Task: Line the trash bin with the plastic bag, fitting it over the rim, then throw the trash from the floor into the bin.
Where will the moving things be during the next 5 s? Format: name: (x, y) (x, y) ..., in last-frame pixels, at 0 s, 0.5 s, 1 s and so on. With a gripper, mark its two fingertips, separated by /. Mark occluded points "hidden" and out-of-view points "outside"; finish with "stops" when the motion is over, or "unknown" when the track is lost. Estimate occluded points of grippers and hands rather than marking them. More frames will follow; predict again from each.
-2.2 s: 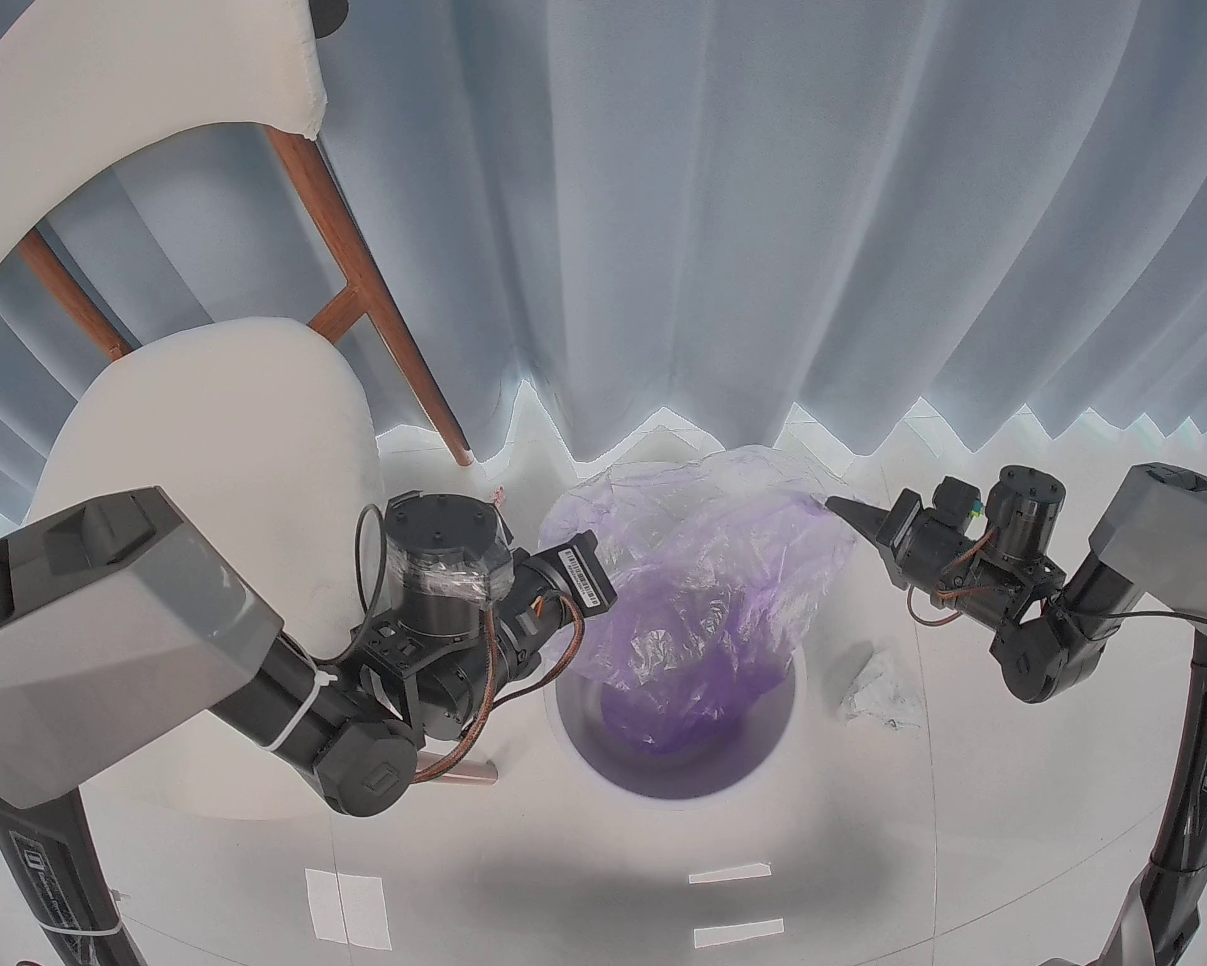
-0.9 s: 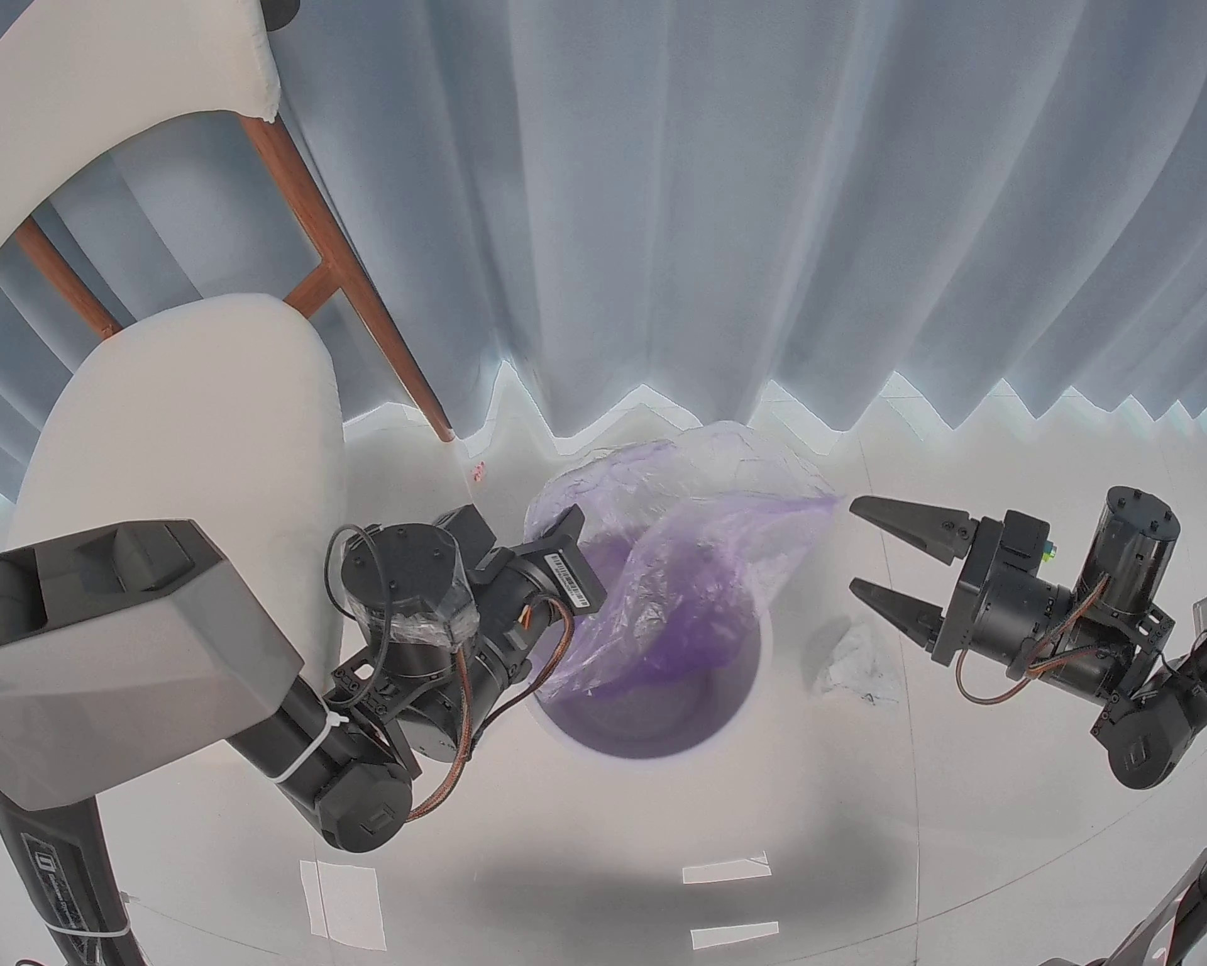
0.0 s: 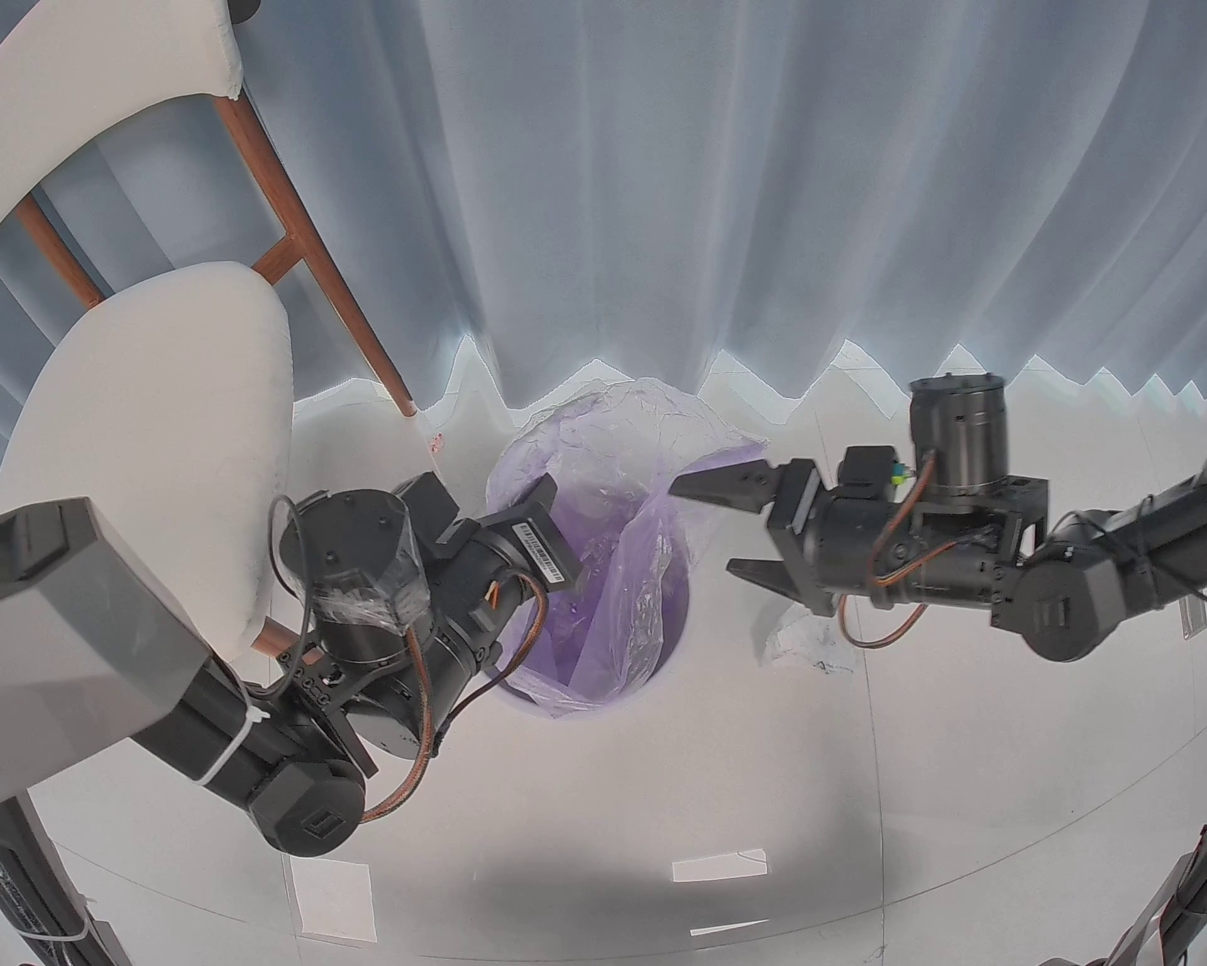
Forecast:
purple plastic bag: (613, 540) (609, 543) (605, 543) (609, 547) (611, 575) (613, 604) (617, 601) (623, 596) (629, 589) stops
robot's left gripper: (542, 485)/(547, 483) (527, 477)/(532, 475) (520, 479)/(525, 477) (526, 492)/(531, 491) (524, 500)/(529, 499) (519, 541)/(524, 540) (526, 543)/(531, 542) (533, 523)/(538, 521) (529, 504)/(534, 503) (537, 523)/(542, 522) (557, 546)/(562, 546)
robot's right gripper: (673, 501)/(732, 574) (683, 616)/(761, 637) (707, 646)/(777, 659) (670, 535)/(736, 567) (706, 643)/(710, 645) (707, 750)/(717, 752) (696, 747)/(765, 765) (672, 698)/(747, 730) (651, 636)/(731, 673) (658, 619)/(739, 652) (642, 603)/(724, 633)

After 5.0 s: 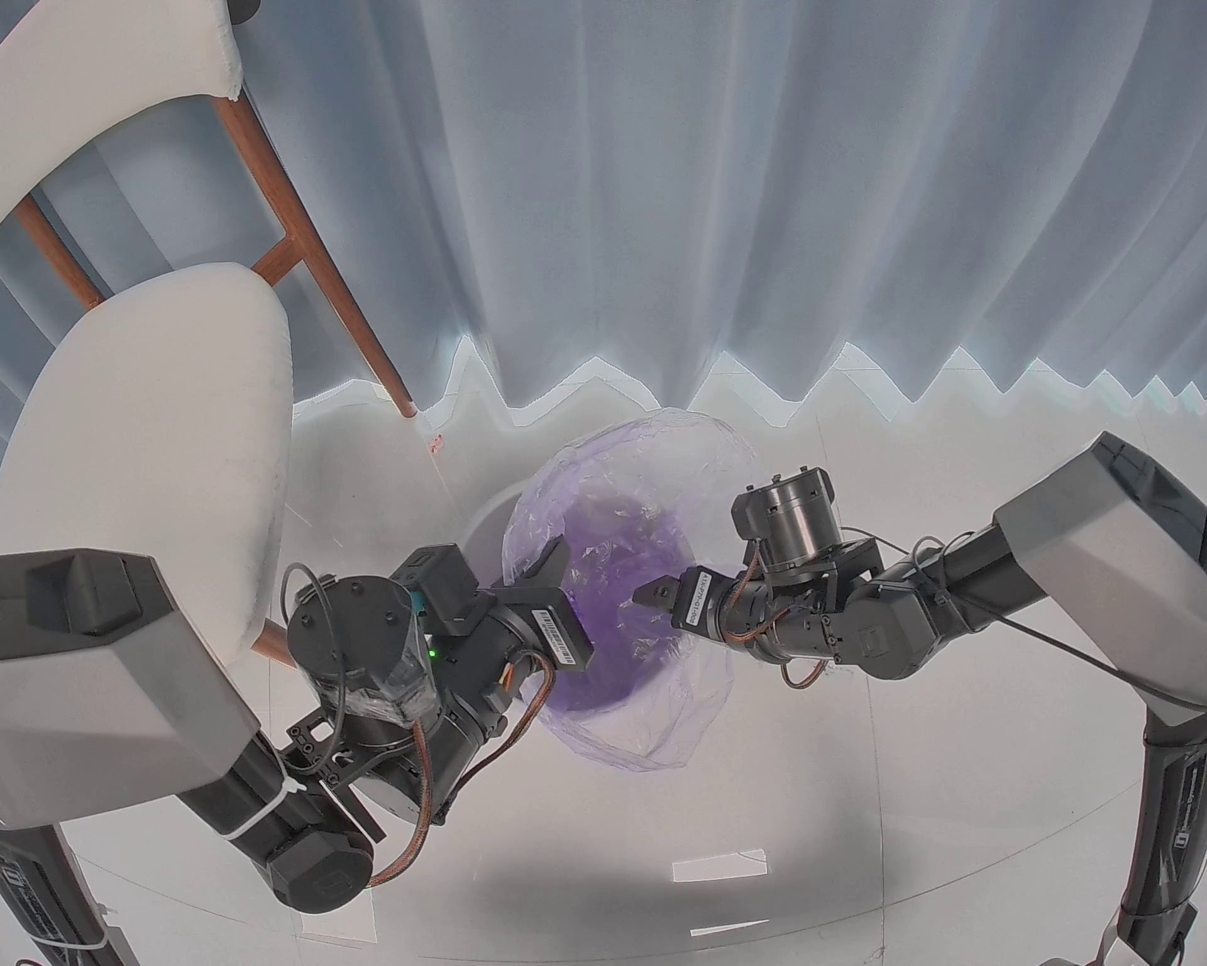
purple plastic bag: (636, 587) (642, 596) (678, 625) (698, 637) (714, 629) (725, 607) (727, 584) (727, 563) stops
round trash bin: (583, 604) (590, 623) (637, 678) (663, 721) (681, 715) (703, 670) (721, 618) (733, 567) (745, 539) stops
robot's left gripper: (557, 546)/(562, 546) (582, 561)/(588, 560) (598, 580)/(604, 579) (539, 575)/(544, 574) (550, 582)/(554, 582) (544, 584)/(549, 583) (554, 600)/(559, 599) (576, 619)/(581, 618) (538, 618)/(614, 600) (438, 638)/(532, 605) (422, 623)/(447, 532)
robot's right gripper: (642, 603)/(724, 633) (676, 657)/(689, 661) (742, 707)/(754, 709) (782, 723)/(793, 723) (795, 729)/(806, 729) (820, 691)/(829, 693) (836, 631)/(844, 636) (838, 596)/(845, 603) stops

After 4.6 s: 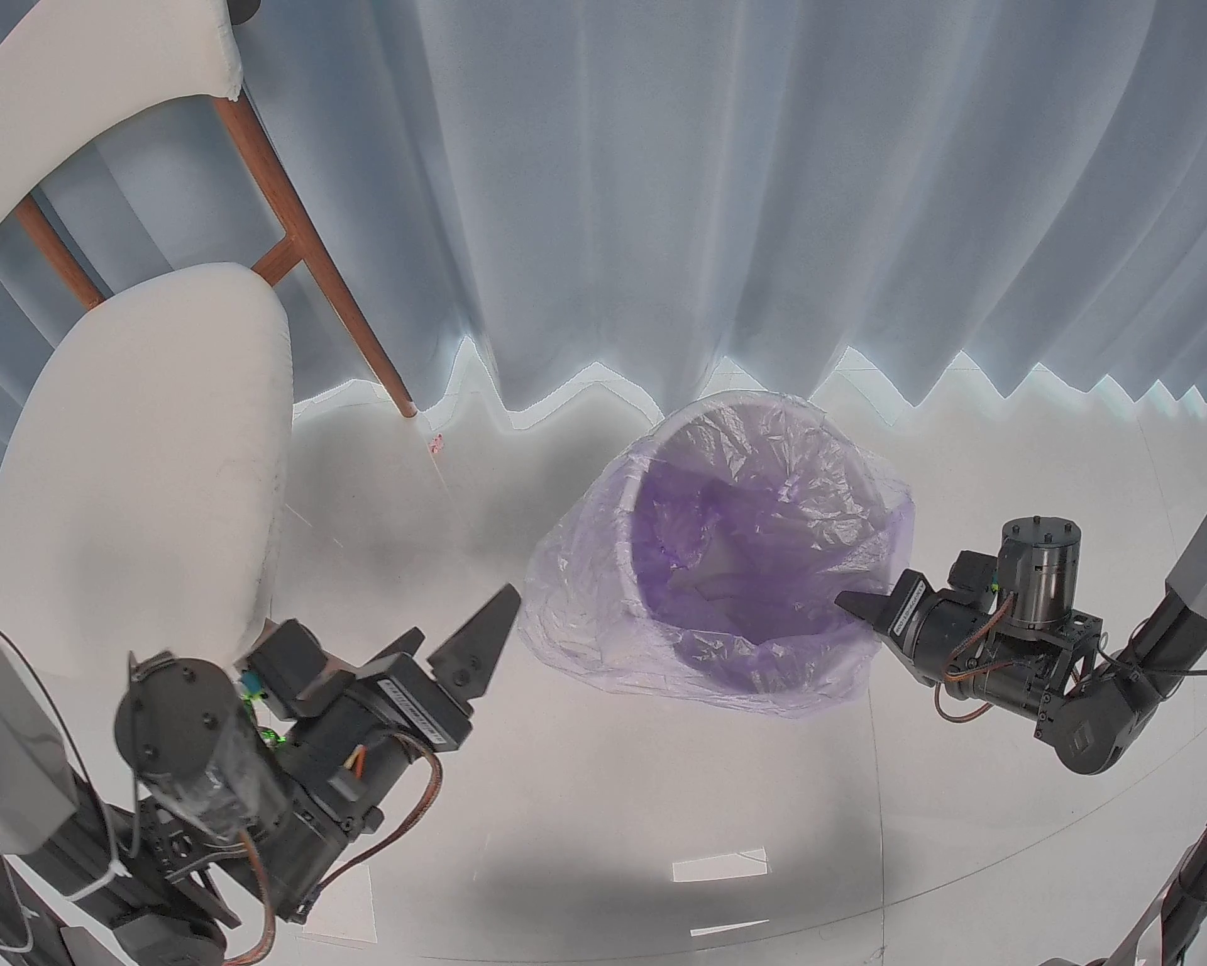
purple plastic bag: (728, 560) (720, 561) (708, 562) (702, 553) (692, 554) (686, 568) (677, 569) (668, 573) (659, 580) (653, 585) (648, 589)
round trash bin: (756, 547) (746, 548) (732, 548) (725, 538) (712, 541) (702, 557) (689, 556) (679, 559) (669, 564) (662, 568) (658, 574)
robot's left gripper: (417, 632)/(506, 594) (429, 639)/(450, 548) (449, 657)/(491, 589) (513, 744)/(609, 760) (582, 789)/(689, 811) (628, 785)/(743, 800) (626, 782)/(740, 792) (668, 786)/(736, 734) (667, 802)/(733, 747) (687, 816)/(754, 758) (670, 793)/(721, 719)
robot's right gripper: (842, 603)/(848, 610) (835, 600)/(842, 607) (827, 600)/(834, 607) (825, 592)/(832, 599) (817, 586)/(825, 593) (811, 597)/(821, 603) (808, 591)/(817, 596) (798, 588)/(808, 592) (794, 568)/(804, 573) (791, 574)/(801, 580) (786, 578)/(796, 583)

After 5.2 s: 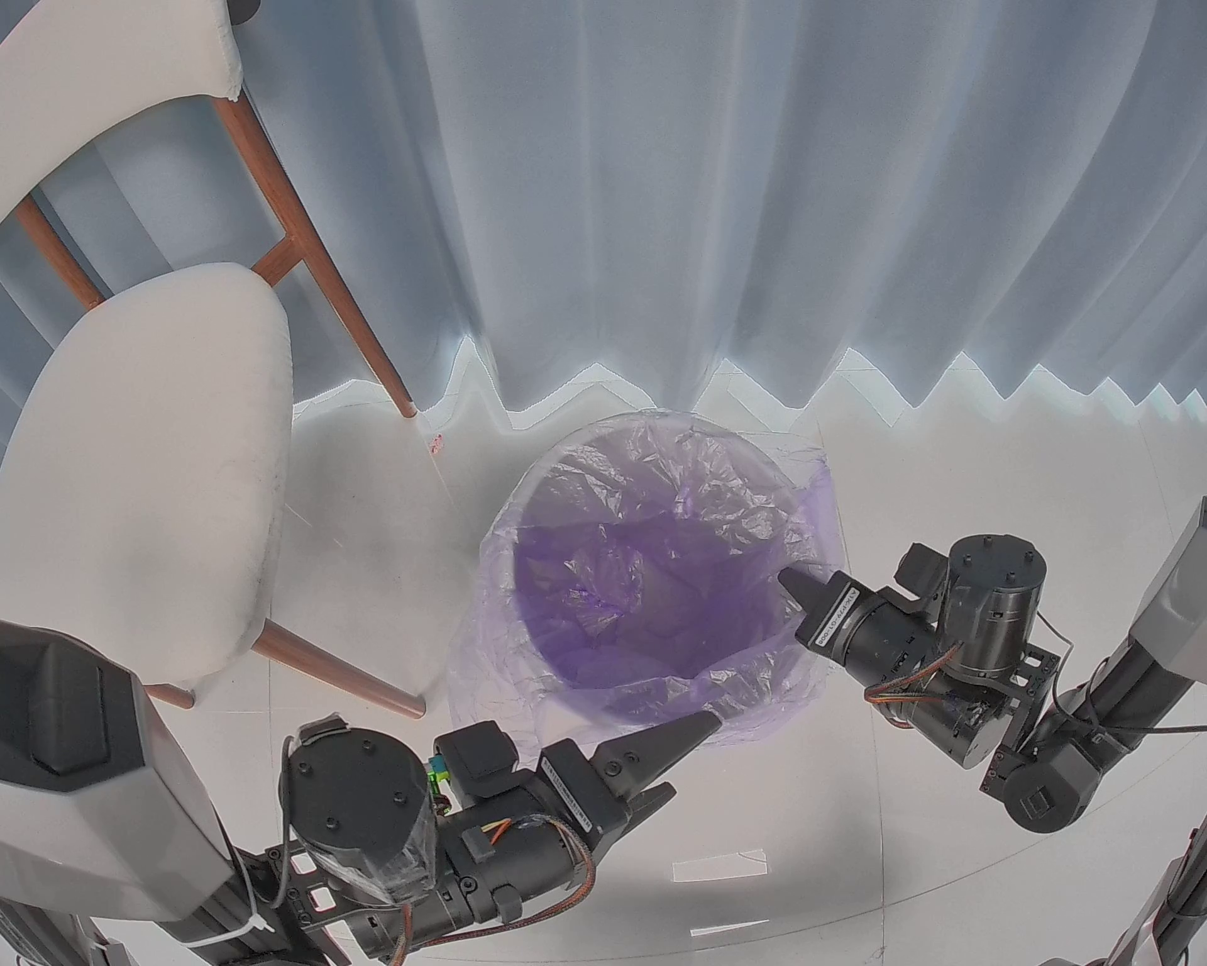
purple plastic bag: (647, 591) (645, 593) (645, 584) (645, 568) (645, 572) (641, 577) (639, 581) (636, 584) (636, 574) (644, 600) (640, 639)
round trash bin: (656, 575) (654, 578) (655, 568) (658, 550) (658, 554) (654, 560) (654, 555) (655, 542) (658, 531) (661, 558) (641, 606)
robot's left gripper: (670, 785)/(711, 725) (673, 767)/(675, 763) (665, 823)/(668, 821) (650, 838)/(655, 836) (622, 790)/(682, 731) (612, 759)/(663, 692) (626, 745)/(628, 742) (608, 804)/(611, 802) (573, 794)/(577, 792) (532, 821)/(609, 815) (482, 649)/(583, 745)
robot's right gripper: (787, 578)/(796, 583) (785, 582)/(795, 587) (785, 572)/(794, 579) (788, 561)/(797, 568) (786, 569)/(795, 575) (785, 571)/(793, 577) (785, 572)/(793, 578) (783, 552)/(791, 560) (786, 548)/(794, 555) (790, 562)/(798, 569) (760, 597)/(769, 600)

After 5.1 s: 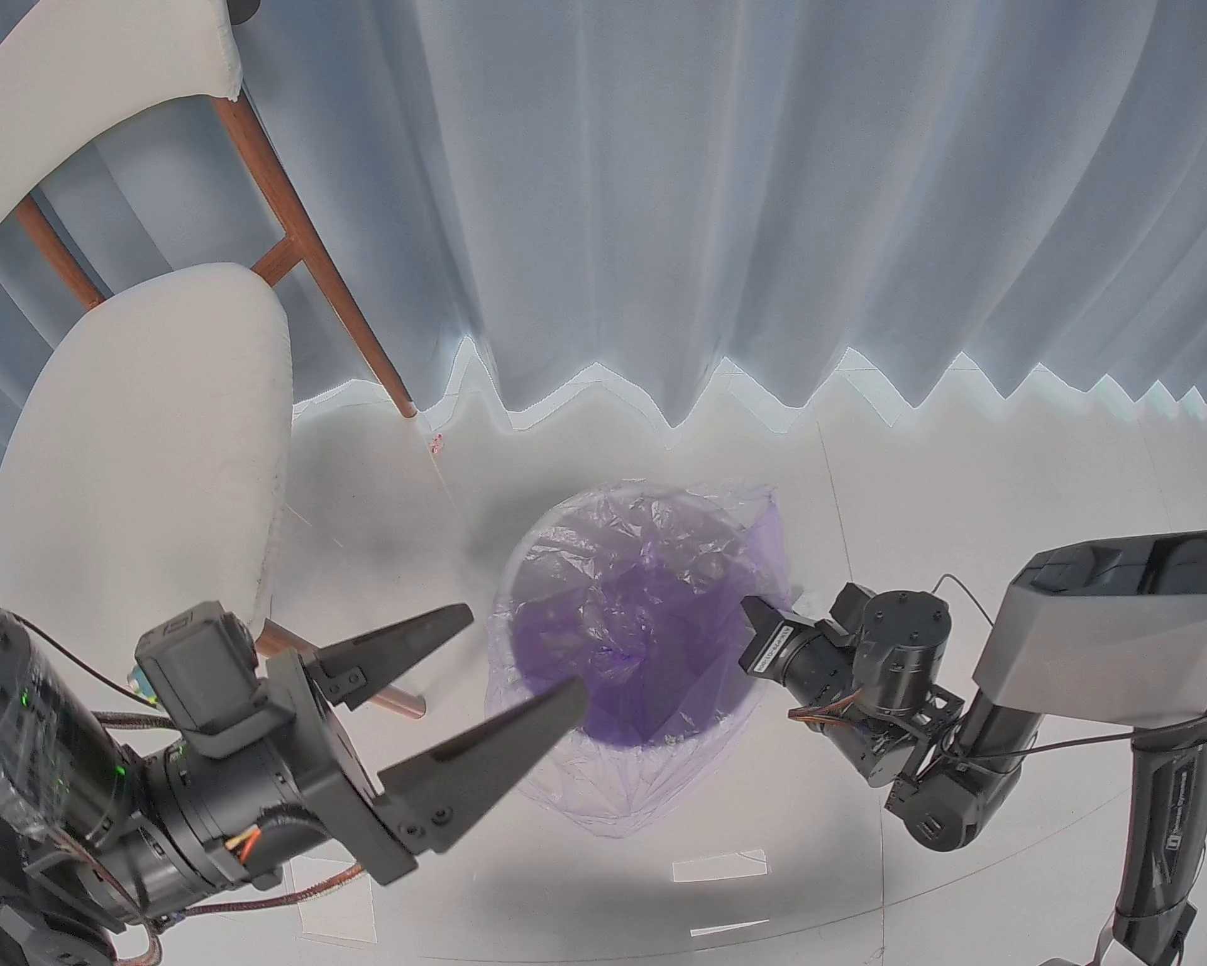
purple plastic bag: (637, 651) (617, 658) (625, 658) (626, 657) (602, 617) (528, 565) (509, 552) (505, 549) (505, 549) (505, 549) (511, 560)
round trash bin: (634, 621) (609, 640) (614, 641) (615, 642) (592, 599) (513, 539) (492, 524) (490, 521) (490, 521) (490, 521) (494, 533)
crumpled white paper: (811, 638) hidden (811, 638) (811, 638) (787, 605) (723, 562) (708, 550) stops
robot's left gripper: (463, 612)/(573, 687) (377, 517)/(477, 560) (381, 477)/(475, 500) (404, 477)/(496, 482) (475, 538)/(581, 550) (423, 490)/(518, 484) (345, 402)/(416, 372) (343, 428)/(413, 407) (356, 449)/(427, 441) (363, 514)/(440, 532) (367, 503)/(446, 517)
robot's right gripper: (747, 601)/(757, 603) (712, 610)/(732, 615) (695, 624)/(769, 642) (727, 613)/(793, 626) (820, 584)/(874, 604) (791, 570)/(854, 597) (720, 542)/(783, 561) (722, 559)/(782, 577) (763, 533)/(830, 548) (718, 539)/(787, 538) (688, 542)/(754, 540)

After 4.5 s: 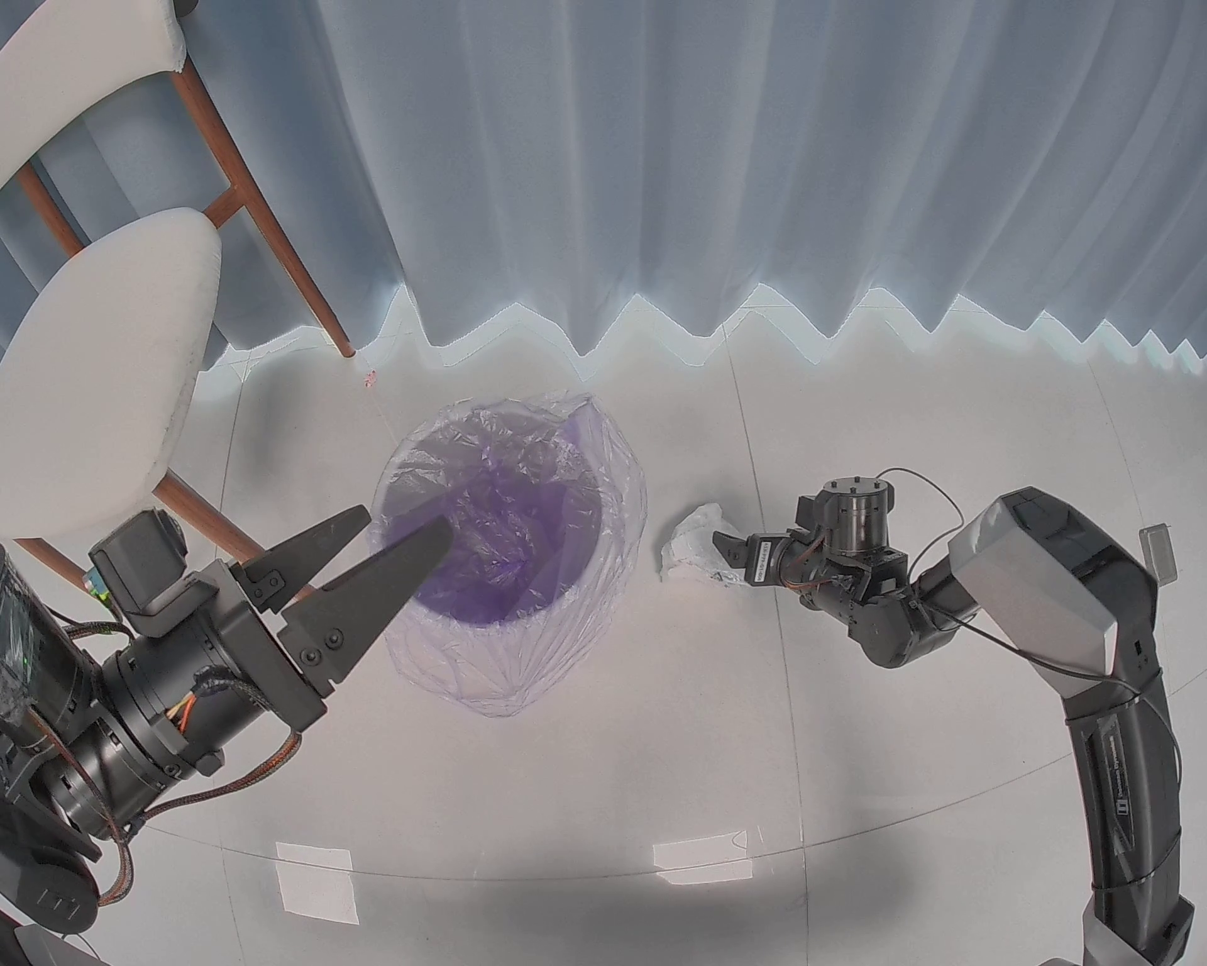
purple plastic bag: (505, 549) (511, 560) (516, 571) (517, 578) (517, 579) (517, 579) (517, 579) (516, 578) (515, 576) (512, 574) (505, 570)
round trash bin: (490, 521) (494, 533) (497, 545) stops
crumpled white paper: (707, 547) (709, 555) (711, 563) (723, 570) (736, 535) (689, 507) (605, 501) (543, 503) (494, 511) (491, 538) (500, 574)
robot's left gripper: (363, 514)/(440, 532) (367, 503)/(446, 517) (346, 492)/(429, 501) (346, 486)/(427, 494) (341, 466)/(421, 472) (340, 452)/(418, 459) (329, 429)/(401, 436) (321, 414)/(390, 427) stops
robot's right gripper: (718, 539)/(787, 538) (688, 542)/(754, 540) (676, 553)/(743, 549) (698, 560)/(734, 558) (726, 510)/(730, 511) (725, 479)/(730, 480) (618, 497)/(625, 494) (500, 463)/(506, 461) (472, 496)/(479, 495) (452, 509)/(494, 501) (443, 475)/(538, 468)

